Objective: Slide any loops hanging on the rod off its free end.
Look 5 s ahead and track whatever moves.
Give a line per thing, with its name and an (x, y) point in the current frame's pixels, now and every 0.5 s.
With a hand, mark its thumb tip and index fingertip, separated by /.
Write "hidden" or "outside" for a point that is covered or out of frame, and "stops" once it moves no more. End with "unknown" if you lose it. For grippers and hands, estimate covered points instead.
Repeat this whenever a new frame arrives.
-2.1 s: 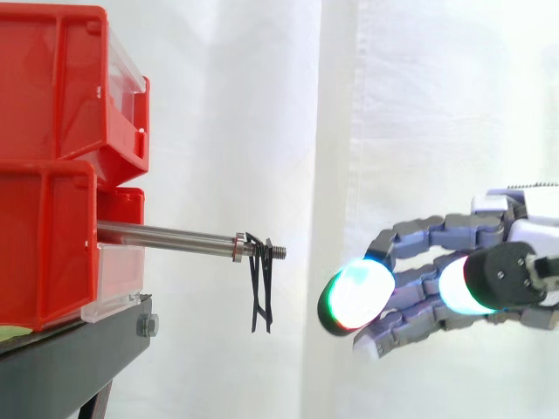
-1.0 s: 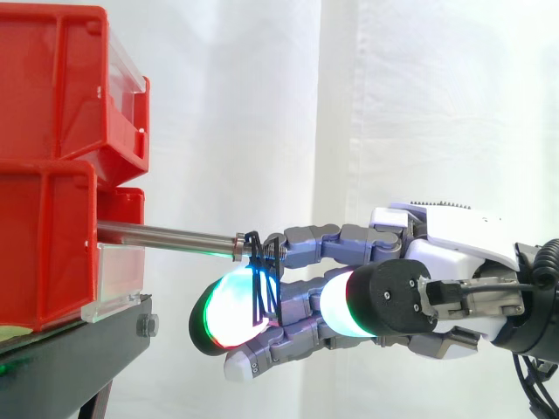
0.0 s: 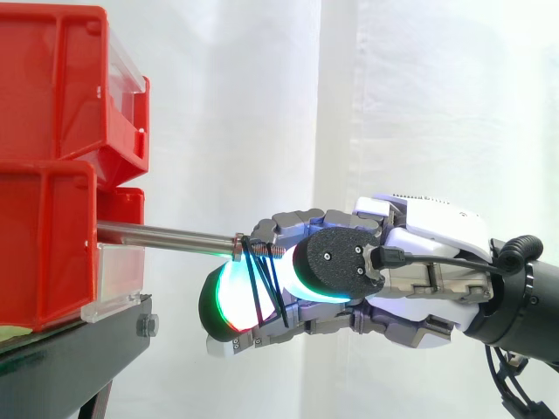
black rectangular loop: (277, 284) (277, 279) (281, 281) (286, 285) (292, 288) (286, 286) (280, 283) (276, 282) (273, 283) stops
black rectangular loop: (263, 276) (263, 274) (263, 273) (262, 273) (262, 272) (257, 270) (253, 267) (246, 266) (237, 266) stops
black rectangular loop: (260, 281) (261, 277) (261, 276) (262, 275) (262, 274) (253, 273) (245, 273) (237, 272) (233, 272) stops
robot hand with glowing fingertips: (285, 271)/(236, 302) (280, 275)/(239, 303) (285, 281)/(245, 311) (291, 288)/(252, 321) (298, 295)/(259, 330) (297, 293)/(254, 328) (297, 290)/(249, 326) (294, 288)/(242, 323) (285, 288)/(232, 321) (275, 292)/(224, 321) (266, 290)/(227, 318)

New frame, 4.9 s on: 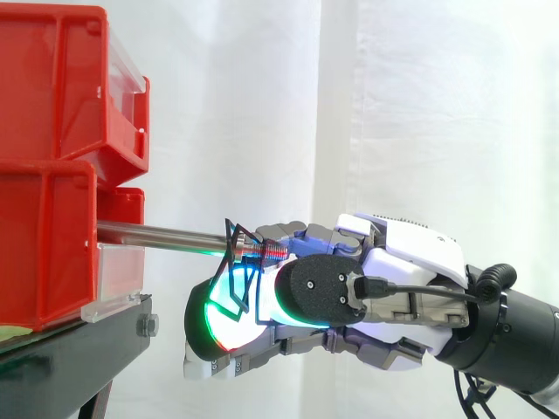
black rectangular loop: (271, 282) (269, 281) (268, 281) (269, 279) (268, 280) (257, 284) (256, 284) (255, 283) (252, 282) (245, 280) (246, 278)
black rectangular loop: (238, 265) (237, 264) (237, 260) (239, 259) (232, 263) (212, 265) (211, 265) (207, 265) (203, 269) (201, 270) (200, 263)
black rectangular loop: (233, 272) (231, 271) (233, 266) (235, 265) (230, 267) (223, 265) (222, 265) (220, 263) (219, 266) (219, 267) (222, 260)
robot hand with glowing fingertips: (266, 291)/(227, 319) (264, 286)/(224, 314) (266, 289)/(226, 319) (271, 290)/(231, 321) (270, 297)/(229, 326) (251, 295)/(208, 325) (249, 293)/(206, 321) (247, 293)/(200, 319) (246, 312)/(200, 337) (235, 319)/(187, 344) (237, 288)/(186, 312)

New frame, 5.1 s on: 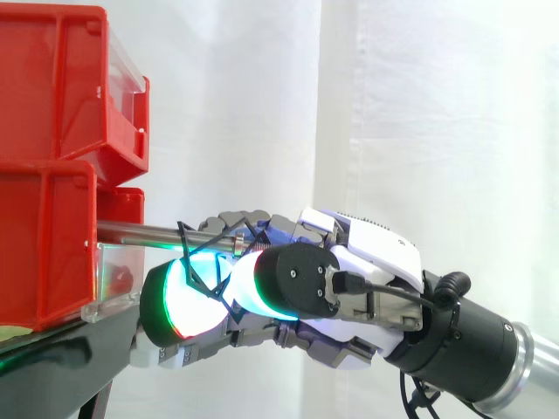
black rectangular loop: (246, 278) (247, 278) (253, 285) (336, 238) (362, 291) (391, 310) (411, 294) (413, 281) (409, 274) stops
black rectangular loop: (200, 261) (201, 261) (210, 274) (234, 273) (230, 275) (220, 275) stops
black rectangular loop: (223, 258) (220, 257) (220, 270) (252, 245) (230, 258) (223, 259) stops
robot hand with glowing fingertips: (238, 280)/(186, 304) (230, 280)/(191, 304) (242, 306)/(204, 333) (338, 244)/(297, 271) (353, 279)/(317, 310) (381, 299)/(349, 330) (393, 274)/(373, 313) (391, 255)/(376, 298) (386, 249)/(373, 292) (387, 245)/(373, 289) (386, 240)/(375, 285)

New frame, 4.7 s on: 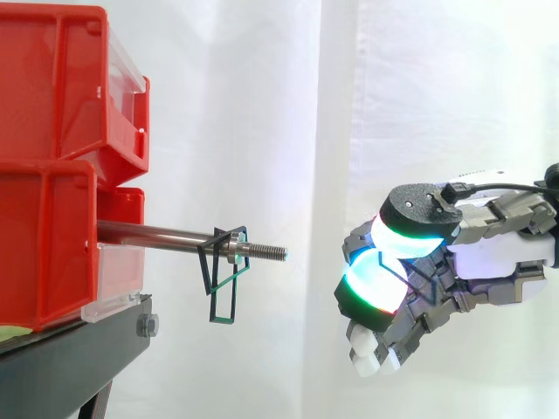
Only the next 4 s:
black rectangular loop: (408, 271) (410, 269) (409, 264) (435, 321) (452, 361) (445, 350) (441, 347) stops
robot hand with glowing fingertips: (388, 242)/(374, 287) (384, 238)/(376, 283) (382, 235)/(375, 278) (405, 291)/(399, 334) (421, 328)/(415, 371) (415, 317)/(408, 361) (412, 313)/(405, 356) stops

